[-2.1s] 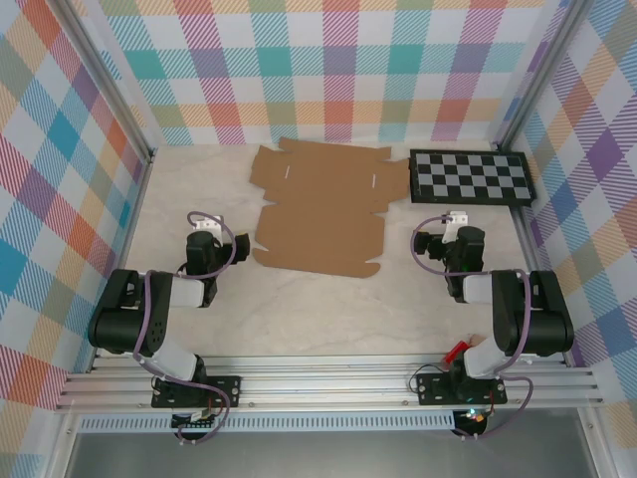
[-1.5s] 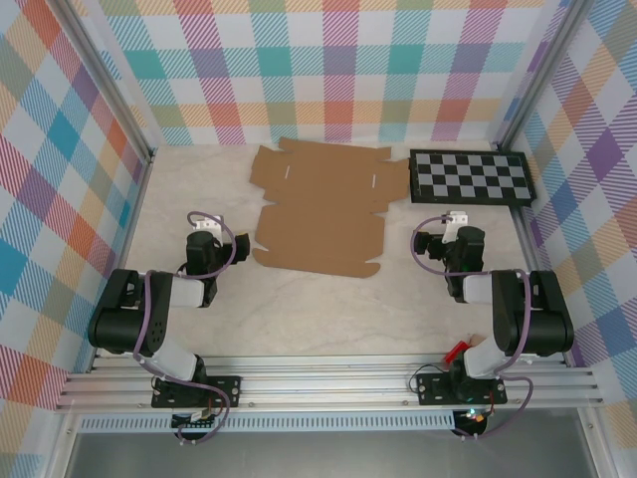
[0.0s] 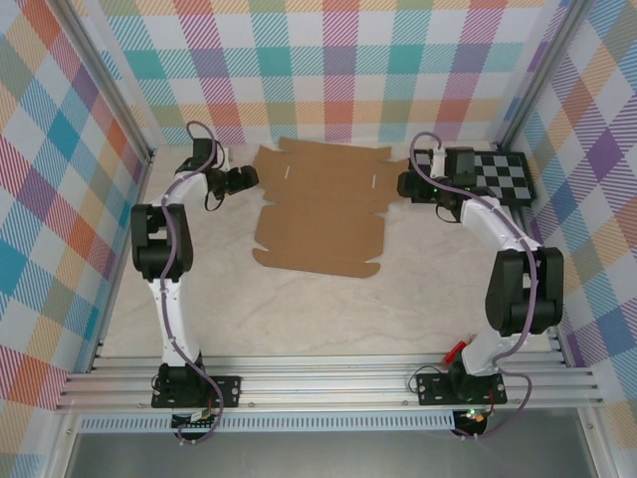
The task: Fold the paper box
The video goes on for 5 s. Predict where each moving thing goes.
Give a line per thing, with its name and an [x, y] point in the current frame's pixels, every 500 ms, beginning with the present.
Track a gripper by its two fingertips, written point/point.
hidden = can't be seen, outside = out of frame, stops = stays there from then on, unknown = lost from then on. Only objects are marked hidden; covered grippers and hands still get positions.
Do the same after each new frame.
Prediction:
brown cardboard box: [326, 204] [328, 212] [329, 221] [332, 224] [336, 225] [340, 229] [344, 241] [345, 249] [346, 255] [353, 251] [361, 241]
robot's left gripper: [233, 188]/[254, 180] [245, 180]/[259, 174] [264, 177]/[265, 177] [256, 174]/[256, 175] [260, 183]/[260, 183] [268, 191]/[269, 192] [274, 197]/[274, 198] [276, 200]/[277, 201] [278, 200]/[278, 201] [262, 183]/[279, 199] [245, 184]/[266, 194]
robot's right gripper: [402, 182]/[434, 184] [383, 192]/[413, 191] [377, 194]/[407, 191] [368, 174]/[389, 159] [366, 175]/[377, 155] [368, 175]/[374, 159] [378, 170]/[384, 153] [379, 184]/[382, 168] [377, 188]/[378, 182] [376, 185]/[376, 185] [364, 169]/[364, 169]

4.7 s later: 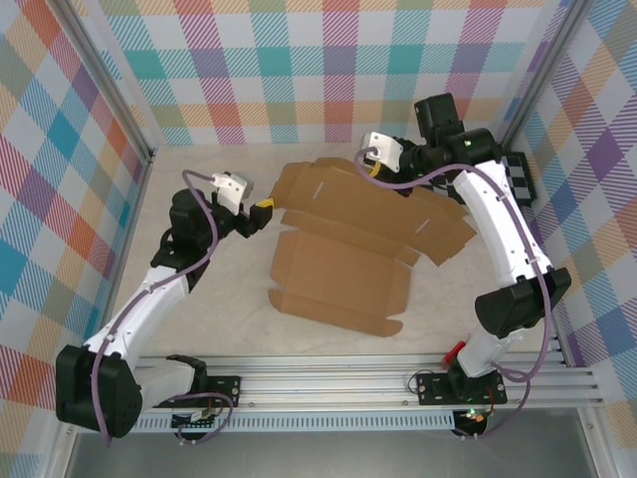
brown cardboard box: [359, 242] [361, 241] [363, 248] [365, 254] [365, 257] [365, 257] [365, 257] [367, 262] [369, 269] [371, 270] [377, 269]
robot's left gripper: [254, 187]/[273, 200] [248, 170]/[266, 176] [273, 186]/[284, 187] [297, 181]/[315, 175] [292, 206]/[310, 195] [294, 202]/[306, 193] [294, 188]/[304, 179] [314, 205]/[322, 194] [321, 202]/[322, 201] [320, 206]/[323, 202] [280, 208]/[292, 204]
robot's right gripper: [373, 175]/[373, 175] [357, 176]/[357, 176] [352, 195]/[352, 195] [349, 195]/[349, 195] [346, 197]/[346, 197] [349, 198]/[349, 198] [350, 200]/[350, 200] [350, 200]/[350, 200] [351, 207]/[351, 207] [353, 208]/[353, 208] [376, 196]/[376, 196]

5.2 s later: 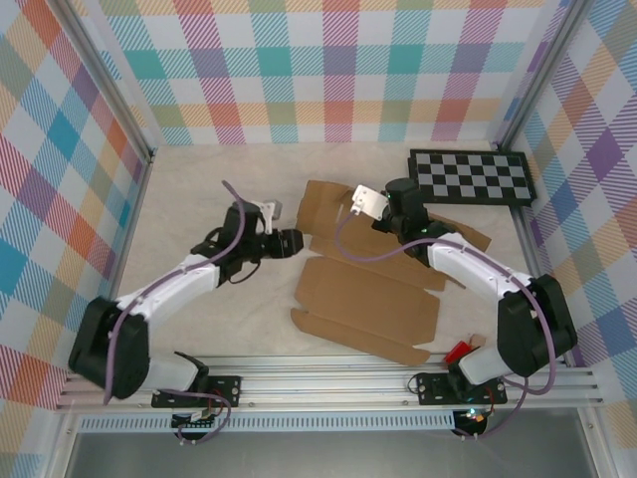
robot's left gripper: [287, 239]/[302, 239] [302, 243]/[316, 243] [325, 244]/[327, 244] [341, 259]/[347, 258] [332, 251]/[348, 250] [280, 218]/[301, 222] [302, 209]/[308, 212] [302, 220]/[303, 220] [303, 216]/[304, 216] stops
robot's right gripper: [379, 199]/[379, 199] [379, 199]/[379, 199] [383, 202]/[383, 202] [380, 203]/[380, 203] [379, 208]/[379, 208] [377, 208]/[377, 208] [374, 208]/[374, 208] [386, 216]/[390, 206] [382, 206]/[386, 190] [381, 210]/[382, 202] [372, 212]/[372, 212]

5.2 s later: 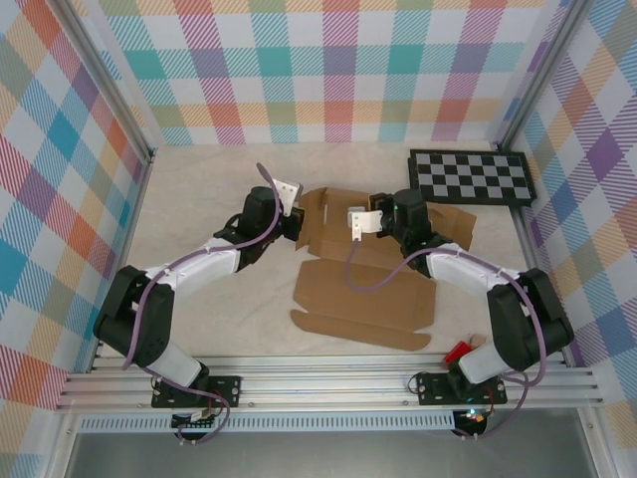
brown cardboard box: [374, 264] [375, 242] [374, 247] [373, 247] [370, 244] [368, 244] stops
robot's left gripper: [301, 211]/[302, 211] [282, 215]/[294, 221] [251, 192]/[260, 200] [289, 196]/[293, 207] [297, 214]/[300, 224] [293, 209]/[295, 219] [253, 191]/[258, 200] [286, 191]/[290, 201] [297, 200]/[300, 210] [308, 216]/[310, 225] [310, 208]/[317, 216]
robot's right gripper: [371, 198]/[371, 198] [371, 188]/[371, 188] [367, 200]/[367, 200] [364, 204]/[364, 204] [360, 193]/[360, 193] [359, 193]/[359, 193] [359, 195]/[359, 195] [359, 195]/[359, 195] [360, 197]/[360, 197] [356, 199]/[356, 199] [355, 200]/[355, 200]

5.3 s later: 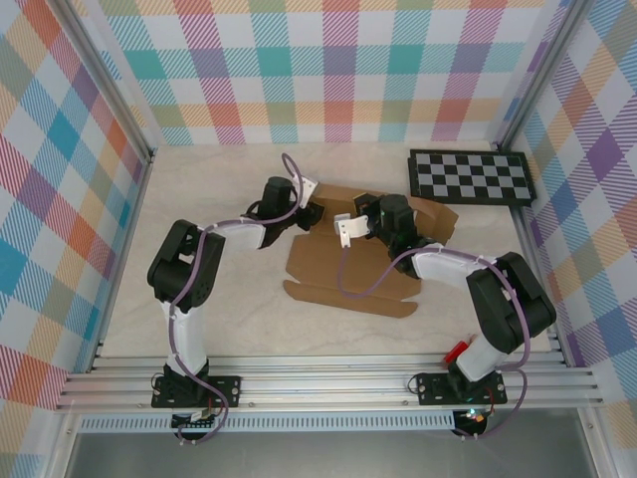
brown cardboard box: [364, 248] [360, 252] [358, 253] [357, 253] [355, 253] [352, 255] [342, 256] [336, 255] stops
robot's left gripper: [313, 201]/[322, 207] [311, 201]/[313, 202] [300, 204]/[312, 208] [298, 198]/[312, 204] [307, 198]/[312, 200] [306, 200]/[308, 200] [294, 203]/[296, 204] [283, 207]/[285, 208] stops
robot's right gripper: [355, 201]/[355, 201] [353, 203]/[353, 203] [353, 205]/[353, 205] [352, 206]/[352, 206] [350, 206]/[350, 206] [349, 208]/[349, 204] [370, 206]/[379, 189] [381, 213]/[399, 213] [380, 213]/[397, 218] [380, 200]/[397, 205] [373, 203]/[384, 208]

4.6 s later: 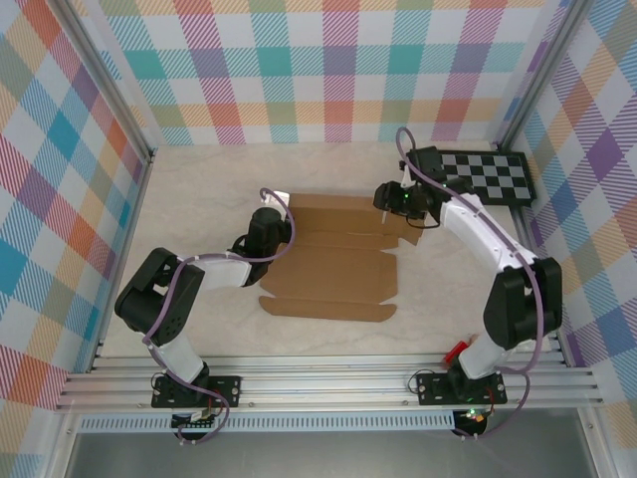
robot's right gripper: [379, 201]/[395, 206] [374, 203]/[382, 208] [377, 204]/[391, 210] [400, 230]/[410, 235] [396, 221]/[406, 225] [389, 233]/[397, 238] [373, 229]/[380, 233] [359, 222]/[366, 225] [360, 221]/[369, 225] [358, 228]/[368, 233] [391, 220]/[406, 225]

